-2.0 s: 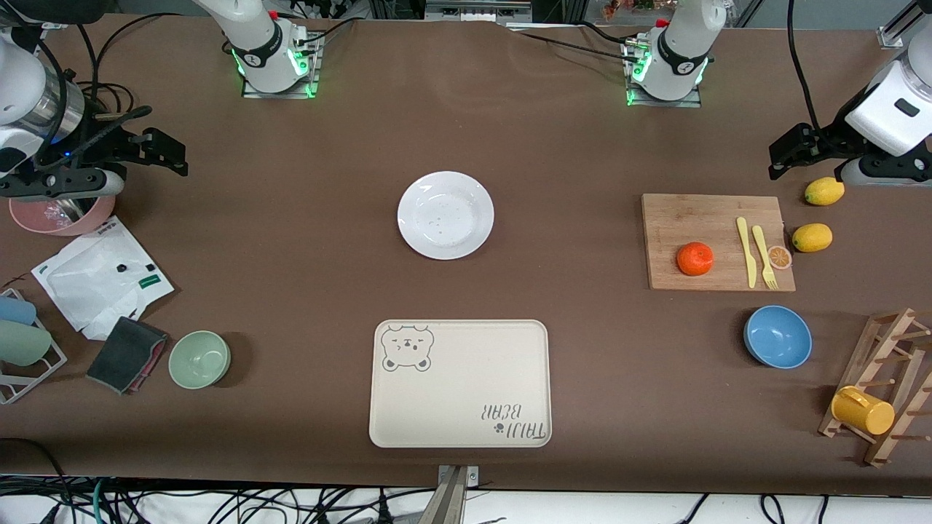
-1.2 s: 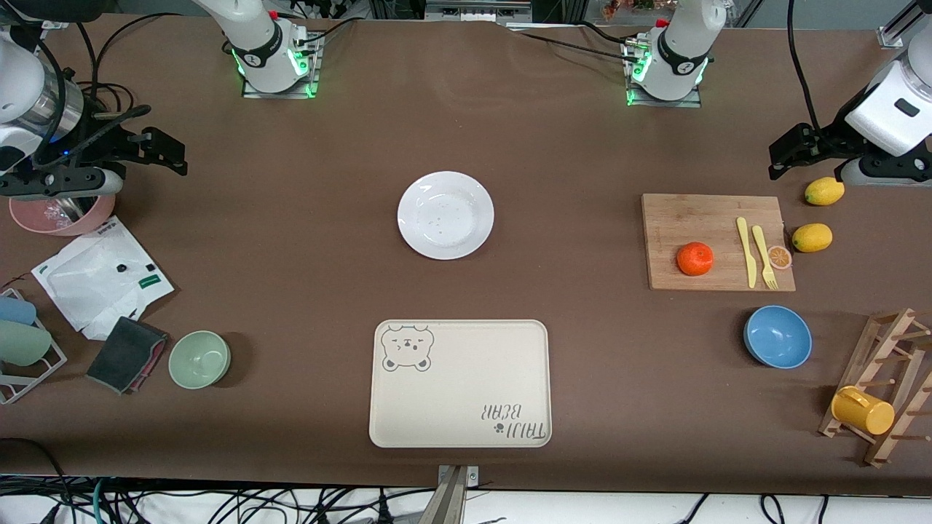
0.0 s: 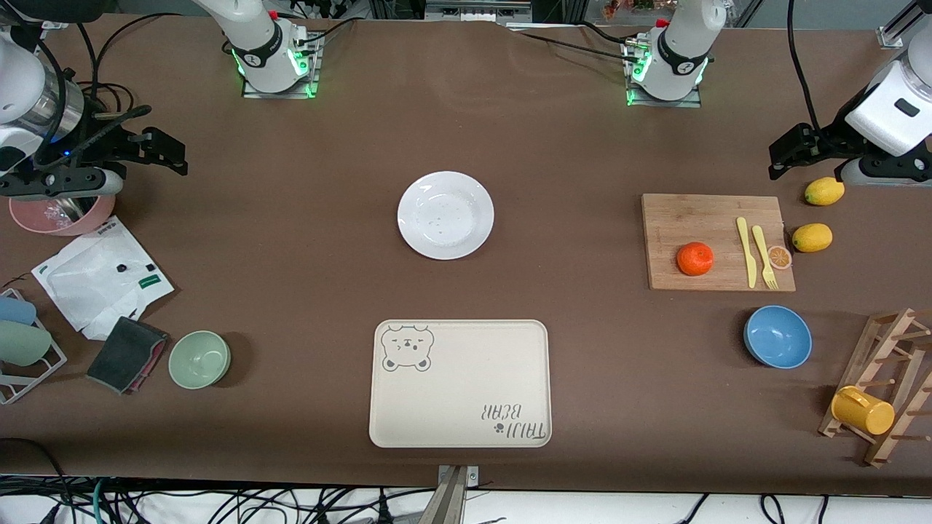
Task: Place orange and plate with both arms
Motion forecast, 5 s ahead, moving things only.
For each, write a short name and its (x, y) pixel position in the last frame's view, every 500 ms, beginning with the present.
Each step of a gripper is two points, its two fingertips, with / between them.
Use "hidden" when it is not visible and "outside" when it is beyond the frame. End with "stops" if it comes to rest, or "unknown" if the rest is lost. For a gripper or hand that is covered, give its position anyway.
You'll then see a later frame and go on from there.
orange: (695, 259) (695, 259) (695, 259) (695, 259) (695, 259) (695, 259) (695, 259) (678, 255) (660, 249) (572, 231) (507, 218)
robot's left gripper: (773, 174)/(833, 175) (765, 183)/(823, 185) (750, 206)/(803, 207) (723, 241)/(771, 243) (697, 257)/(740, 259) (680, 252)/(719, 256) (680, 260)/(715, 265) (681, 264)/(712, 269) (647, 249)/(681, 251) (556, 227)/(589, 220) (476, 214)/(506, 201)

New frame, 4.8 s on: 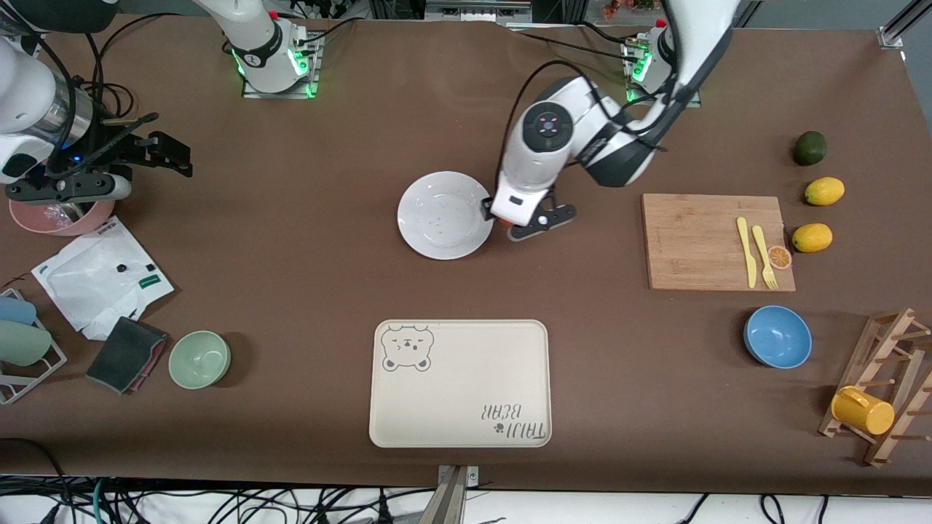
orange: (507, 218) hidden hidden hidden (451, 213) stops
robot's left gripper: (497, 215)/(528, 204) (449, 212)/(476, 199) (440, 219)/(466, 207) (444, 230)/(478, 213) (489, 233)/(526, 213) (574, 241)/(621, 230) (637, 212)/(690, 212) (741, 170)/(797, 177) (750, 162)/(808, 168) (754, 175)/(811, 181) (755, 175)/(813, 181)
robot's right gripper: (133, 176)/(188, 172) (135, 176)/(189, 172) (142, 177)/(195, 173) (142, 178)/(196, 174) (159, 178)/(210, 172) (235, 192)/(277, 183) (292, 211)/(325, 199) (334, 207)/(358, 194) (358, 211)/(376, 195) (388, 212)/(406, 197) (392, 214)/(409, 199)

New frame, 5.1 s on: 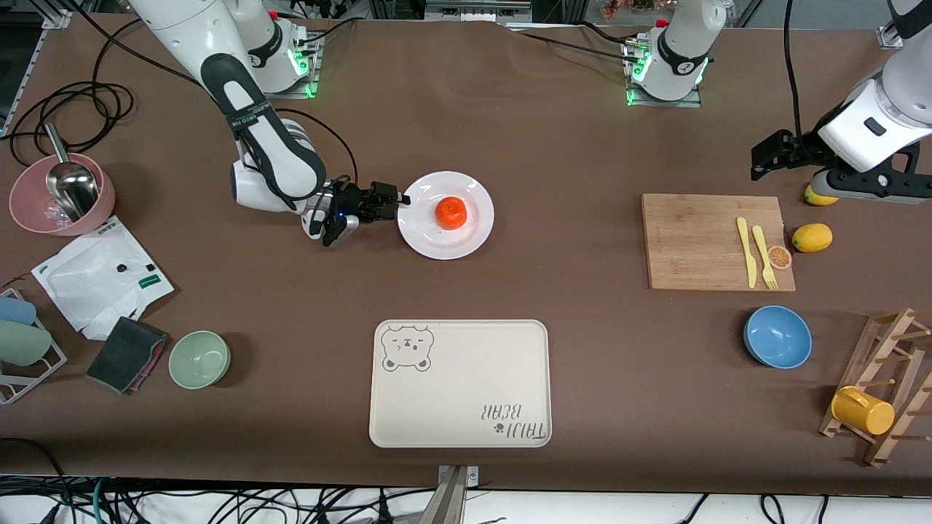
orange: (451, 213) (451, 213) (451, 212) (451, 209) (453, 207) (457, 216) (463, 250) (464, 294) (458, 332) (455, 357) (456, 364)
white plate: (446, 215) (446, 215) (446, 215) (447, 214) (448, 213) (450, 222) (455, 256) (455, 298) (448, 336) (446, 360) (446, 367)
robot's right gripper: (394, 214)/(409, 200) (399, 212)/(409, 204) (402, 212)/(409, 205) (404, 211)/(407, 208) (407, 211)/(408, 210) (408, 215)/(409, 214) (412, 249)/(413, 248) (418, 287)/(419, 287) (414, 324)/(415, 324) (404, 341)/(405, 341) (405, 346)/(406, 347)

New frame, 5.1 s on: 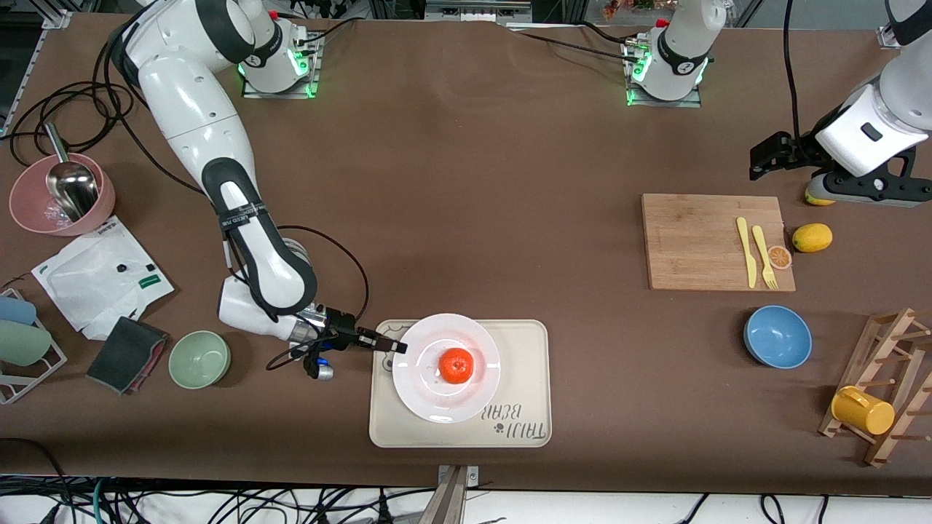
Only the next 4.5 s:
robot's right gripper: (405, 347)/(407, 348) (404, 345)/(411, 349) (395, 344)/(404, 347) (381, 325)/(393, 327) (323, 297)/(350, 294) (244, 269)/(282, 259) (171, 203)/(220, 193) (140, 185)/(195, 176) (133, 187)/(186, 180) (132, 187)/(186, 179)

